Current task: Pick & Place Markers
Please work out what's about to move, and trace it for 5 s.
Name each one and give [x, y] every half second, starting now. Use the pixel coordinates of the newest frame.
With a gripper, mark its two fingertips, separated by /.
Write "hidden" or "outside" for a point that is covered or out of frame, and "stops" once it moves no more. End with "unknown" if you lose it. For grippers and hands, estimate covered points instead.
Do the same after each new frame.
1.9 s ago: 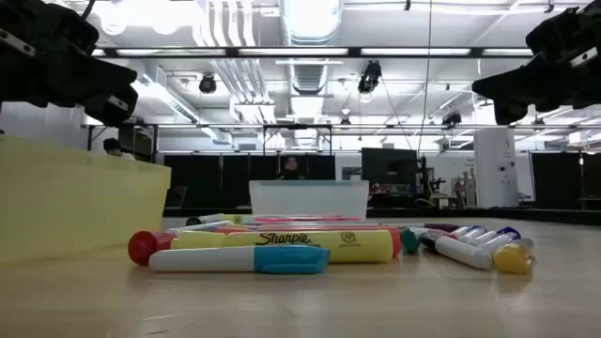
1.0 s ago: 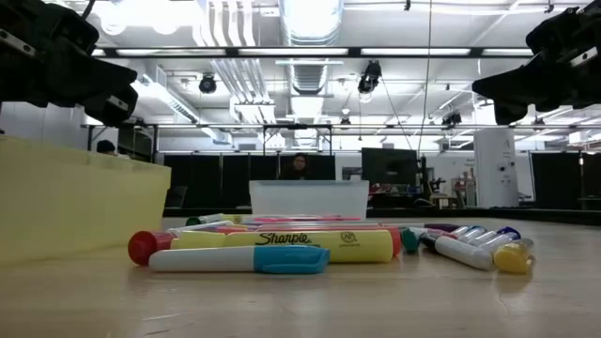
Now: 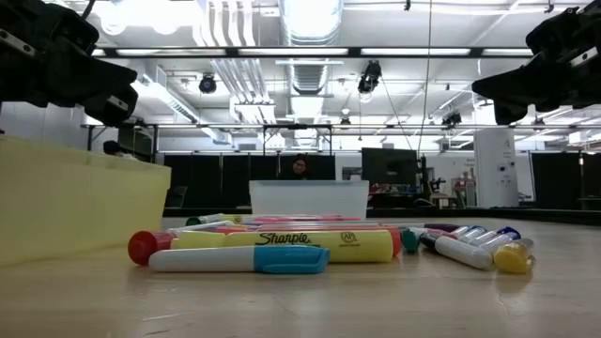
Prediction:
grey marker with dark cap: [463, 232] [463, 232] [463, 232] [463, 232] [463, 232] [463, 232] [463, 229] [457, 220] [484, 170] hidden hidden
robot's right gripper: [473, 88]/[473, 88] [472, 65]/[472, 65] [467, 96]/[462, 105] [465, 117]/[447, 133] [466, 176]/[443, 178] [492, 233]/[463, 229] [495, 242]/[476, 238] [476, 226]/[471, 225] [472, 175]/[469, 175] outside outside

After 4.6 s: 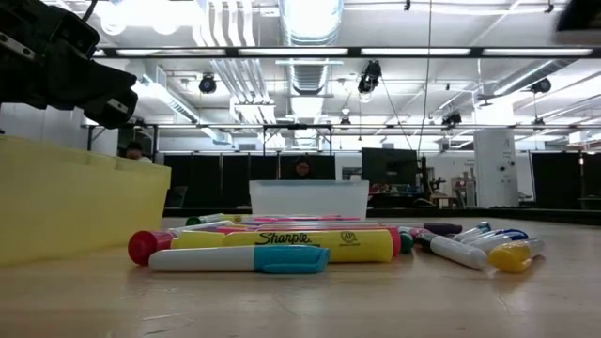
yellow-capped marker: [517, 254] [517, 254] [517, 254] [517, 254] [517, 254] [517, 254] [517, 254] [517, 254] [517, 254] [517, 254] [544, 252]
robot's right gripper: outside outside outside outside outside outside outside [514, 69]/[486, 78] [483, 101]/[457, 104] [527, 194]/[489, 192] [554, 276]/[510, 265]

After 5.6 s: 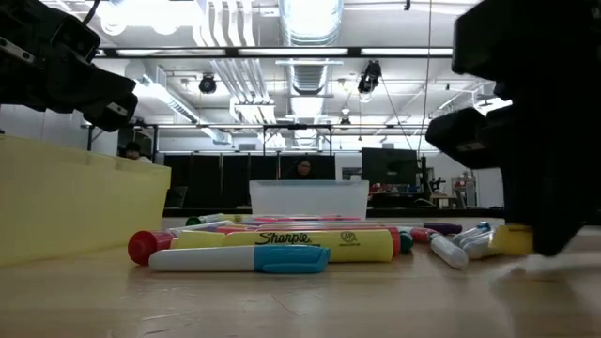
robot's right gripper: [530, 245]/[522, 244] [542, 126]/[534, 129] outside outside outside outside outside outside outside outside outside

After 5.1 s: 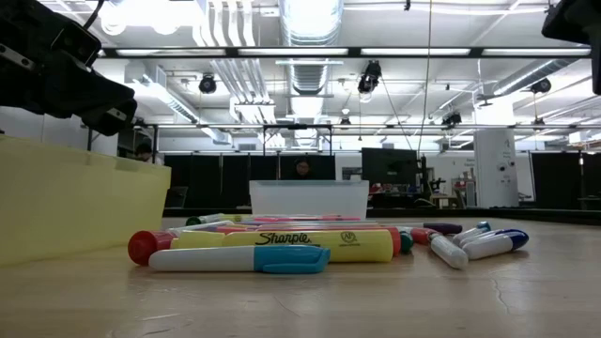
navy-capped marker: [496, 244] [496, 244] [496, 244] [496, 244] [504, 244] [524, 245] [545, 245] [562, 107] hidden hidden hidden
orange-capped marker: [484, 239] [484, 239] [484, 239] [484, 239] [488, 240] [499, 241] [510, 242] stops
robot's right gripper: outside outside/[575, 82] [526, 65]/[498, 82] [516, 132]/[486, 137] [508, 212]/[480, 208] [532, 265]/[503, 257] [531, 246]/[526, 245] [554, 108]/[549, 110] outside outside outside

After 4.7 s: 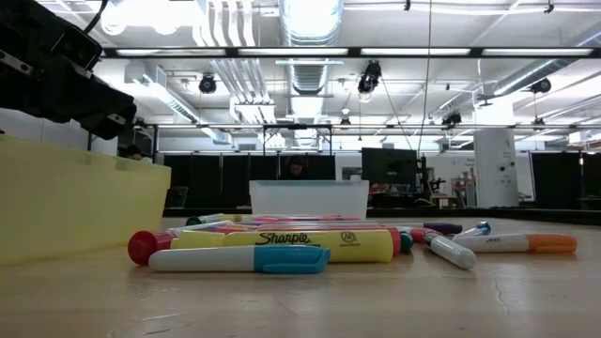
robot's right gripper: outside outside outside outside outside outside [509, 79]/[492, 93] [487, 112]/[472, 124] [506, 193]/[489, 199] [522, 255]/[507, 253] [527, 242]/[523, 241]

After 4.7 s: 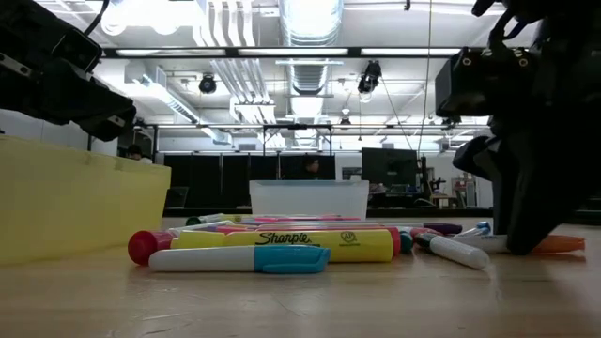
robot's right gripper: [521, 258]/[512, 257] [521, 208]/[517, 208] [581, 118]/[576, 120] outside outside outside outside outside outside outside outside

